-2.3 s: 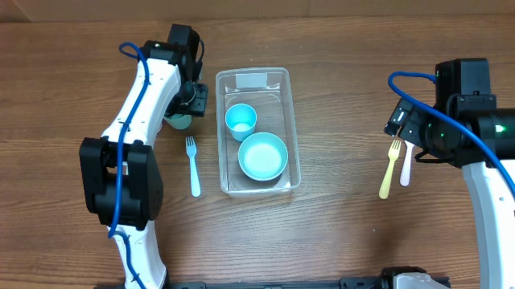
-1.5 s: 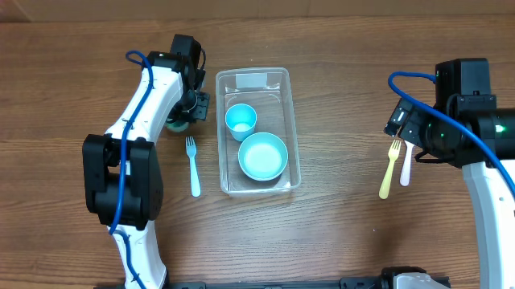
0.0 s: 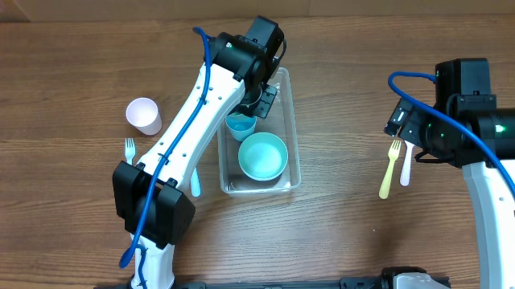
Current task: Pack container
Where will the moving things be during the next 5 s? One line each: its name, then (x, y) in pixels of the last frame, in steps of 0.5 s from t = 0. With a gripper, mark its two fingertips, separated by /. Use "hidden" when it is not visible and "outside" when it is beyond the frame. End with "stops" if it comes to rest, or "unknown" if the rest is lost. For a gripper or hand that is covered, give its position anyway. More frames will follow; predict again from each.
robot's left gripper: (251, 108)/(251, 108) (251, 115)/(251, 115) (240, 106)/(265, 114) (167, 79)/(196, 77) (132, 78)/(158, 72) (125, 116)/(149, 109) (132, 100)/(151, 95) (139, 107)/(153, 102) (145, 112)/(160, 108) (154, 113)/(169, 113) (152, 114)/(158, 114)

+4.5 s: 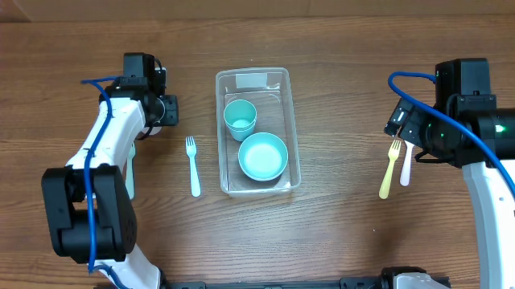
pale pink cup: (147, 118) (147, 117) (143, 112) hidden hidden (241, 108) (241, 110) stops
robot's left gripper: (154, 113)/(169, 113) (152, 114)/(158, 114) (151, 103)/(151, 103) (204, 66)/(204, 66) (249, 95)/(249, 95) (251, 103)/(251, 103) (253, 104)/(253, 104) (253, 104)/(253, 104) (228, 95)/(257, 100) (134, 113)/(166, 94) (129, 118)/(166, 97)
robot's right gripper: (394, 123)/(440, 144) (394, 123)/(440, 144) (394, 123)/(440, 144) (395, 123)/(440, 144) (395, 123)/(440, 144) (394, 123)/(440, 144) (394, 123)/(440, 144) (394, 123)/(440, 144) (394, 123)/(440, 144) (394, 123)/(440, 144) (395, 108)/(440, 129)

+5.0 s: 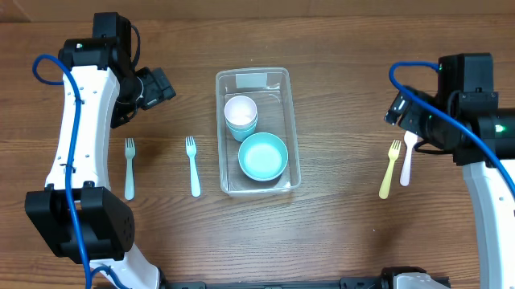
yellow fork: (389, 169) (389, 169) (389, 169) (388, 169) (386, 169) (367, 123) (286, 107) (281, 115) (277, 121) hidden hidden
robot's right gripper: (395, 108)/(440, 129) (381, 151)/(401, 158) (383, 156)/(406, 167) (376, 164)/(396, 172) (384, 170)/(387, 171) (365, 124)/(367, 125) (286, 107)/(289, 106) (276, 103)/(278, 102) (271, 110)/(287, 105) (260, 158)/(260, 158) (259, 168)/(259, 168)

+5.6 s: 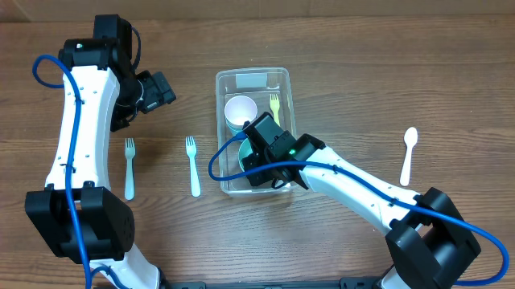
teal bowl: (263, 157) (262, 157) (262, 158) (262, 159) (262, 160) (261, 160) (256, 162) stops
robot's right gripper: (252, 168)/(252, 168) (252, 168)/(252, 168) (250, 171)/(250, 171) (244, 172)/(244, 172) (248, 170)/(248, 170) (246, 171)/(246, 171) (243, 172)/(245, 171) (335, 120)/(365, 122) (411, 152)/(436, 166) (405, 149)/(425, 159) (399, 154)/(414, 160)

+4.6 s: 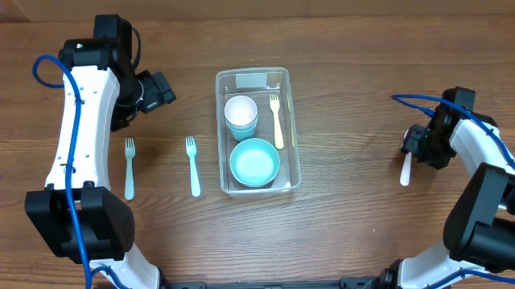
white spoon: (408, 156) (408, 156) (408, 156) (403, 154) (399, 152) (395, 146) (389, 137) (356, 128) (317, 120) (282, 120) (270, 142)
robot's right gripper: (403, 149)/(422, 158) (399, 154)/(414, 160) (399, 152)/(414, 158) (399, 153)/(403, 154) (394, 146)/(408, 150) (396, 149)/(403, 151) (390, 137)/(393, 137) (348, 107)/(351, 107) (293, 111)/(296, 110) (280, 113)/(287, 112) (300, 104)/(319, 103)

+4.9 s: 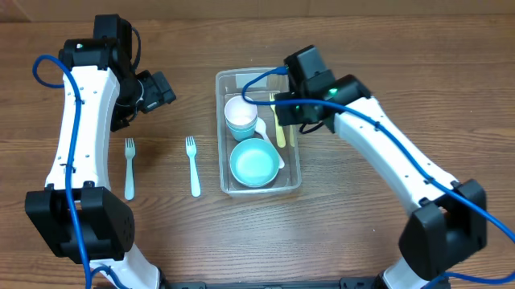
light blue fork: (193, 166) (193, 166) (193, 166) (193, 166) (193, 166) (190, 162) (194, 139) (245, 117) (285, 125) (284, 144) (284, 144)
robot's left gripper: (129, 123)/(167, 101) (129, 122)/(167, 100) (142, 119)/(176, 101) (176, 176)/(202, 167) (184, 165)/(198, 160) (186, 162)/(187, 161) (182, 124)/(183, 124) (257, 109)/(258, 109) (284, 115)/(285, 115) (252, 105)/(279, 102) (83, 143)/(126, 125)
robot's right gripper: (278, 112)/(296, 110) (390, 99)/(431, 115) stops

